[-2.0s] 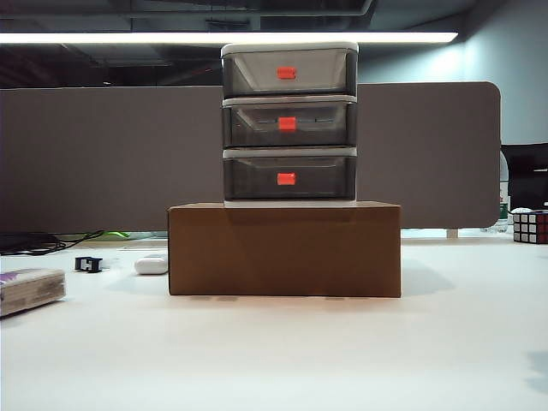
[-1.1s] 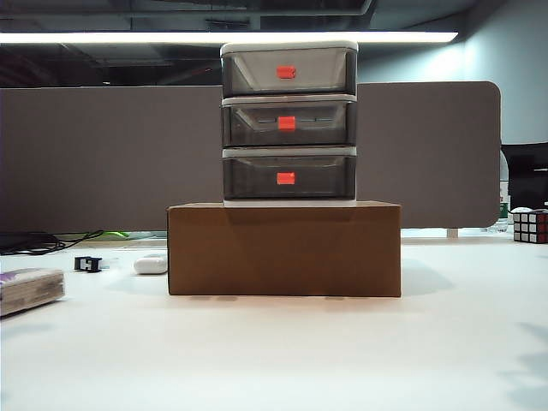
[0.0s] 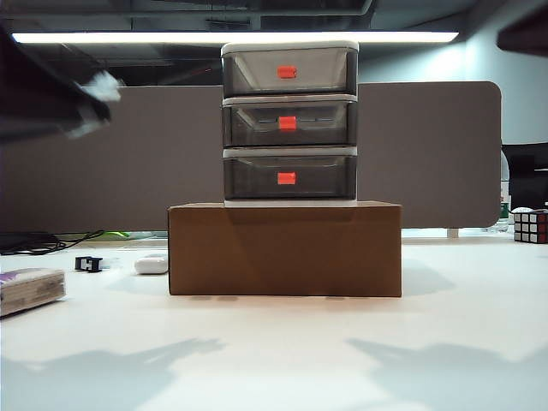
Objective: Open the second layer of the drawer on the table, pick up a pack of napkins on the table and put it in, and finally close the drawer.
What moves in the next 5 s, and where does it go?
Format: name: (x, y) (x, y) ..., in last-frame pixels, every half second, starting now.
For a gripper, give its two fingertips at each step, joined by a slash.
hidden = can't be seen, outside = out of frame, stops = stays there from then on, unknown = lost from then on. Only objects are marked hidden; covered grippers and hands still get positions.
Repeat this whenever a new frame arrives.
second translucent drawer with red handle: (289, 124) (289, 124) (289, 124) (289, 124) (289, 124) (289, 124) (289, 124) (289, 124) (289, 124) (290, 124) (300, 118)
robot's left gripper: (101, 106)/(104, 104) (210, 120)/(214, 118) (259, 91)/(263, 89) (274, 125)/(299, 122) (272, 123)/(302, 119) (273, 122)/(302, 117) (274, 126)/(303, 121) (276, 126)/(304, 121) (278, 126)/(303, 121) (288, 124)/(294, 123) (302, 118)/(308, 117)
robot's right gripper: (502, 31)/(502, 31) (409, 24)/(409, 24) (380, 27)/(380, 27) (350, 30)/(350, 30) (333, 57)/(333, 57) (331, 53)/(331, 53) (331, 48)/(331, 48) (333, 63)/(333, 63) (332, 63)/(332, 63) (331, 61)/(331, 61) (331, 70)/(331, 70)

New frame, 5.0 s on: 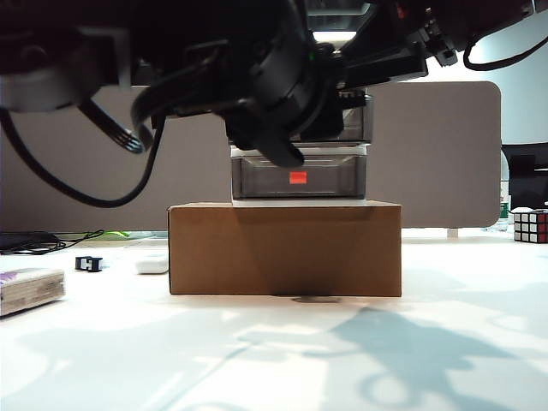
pack of napkins: (26, 291) (26, 291) (26, 291) (26, 291) (26, 291) (26, 291) (26, 291) (31, 288) (78, 69) (236, 21) (292, 53)
robot's left gripper: (302, 118)/(307, 117) (298, 114)/(304, 113) (238, 14)/(280, 12) outside outside (11, 248)/(70, 239) (4, 293)/(60, 293) (28, 295)/(49, 297) (77, 52)/(91, 47) (250, 13)/(263, 7) (307, 61)/(320, 62)
robot's right gripper: (331, 70)/(331, 70) (330, 68)/(330, 68) (330, 68)/(330, 68) (326, 78)/(326, 78) (325, 78)/(325, 78) (327, 87)/(327, 87) (327, 90)/(327, 90) (327, 90)/(327, 90) (327, 89)/(327, 89) outside outside

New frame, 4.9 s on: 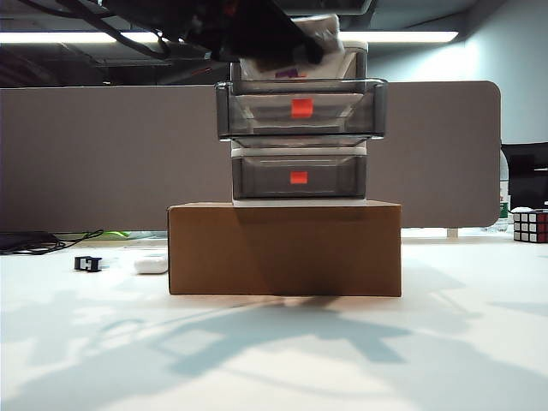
pack of napkins: (291, 49) (296, 68) (296, 58) (301, 75) (312, 97) (319, 110) (320, 112) (317, 119) (312, 127) stops
second translucent drawer with red handle: (301, 111) (301, 111) (301, 111) (301, 111) (301, 111) (301, 111) (301, 111) (301, 117) (299, 125) stops
robot's left gripper: (302, 48)/(315, 46) (308, 67)/(320, 72) (307, 52)/(325, 56) (305, 63)/(327, 69) (306, 61)/(328, 67) (290, 5)/(299, 0) (275, 89)/(276, 87) (288, 124)/(290, 124) (290, 133)/(292, 133) (279, 124)/(282, 124) outside
robot's right gripper: outside outside outside outside outside outside (304, 8)/(304, 8) (307, 56)/(307, 56) (309, 58)/(309, 58) (310, 59)/(310, 59) outside

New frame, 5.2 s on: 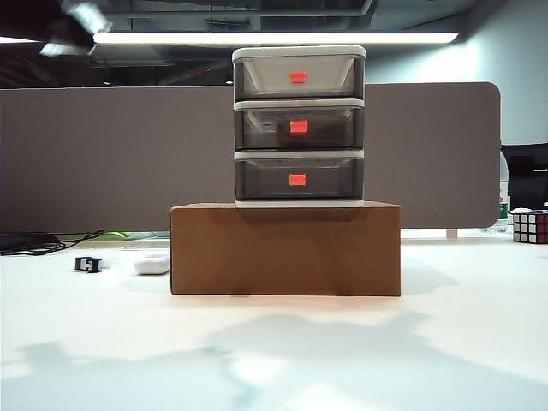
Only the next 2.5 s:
robot's left gripper: (87, 35)/(89, 34) (72, 129)/(75, 128) (56, 110)/(59, 109) outside outside outside
robot's right gripper: outside (515, 48)/(515, 48) (546, 136)/(546, 136) outside outside outside

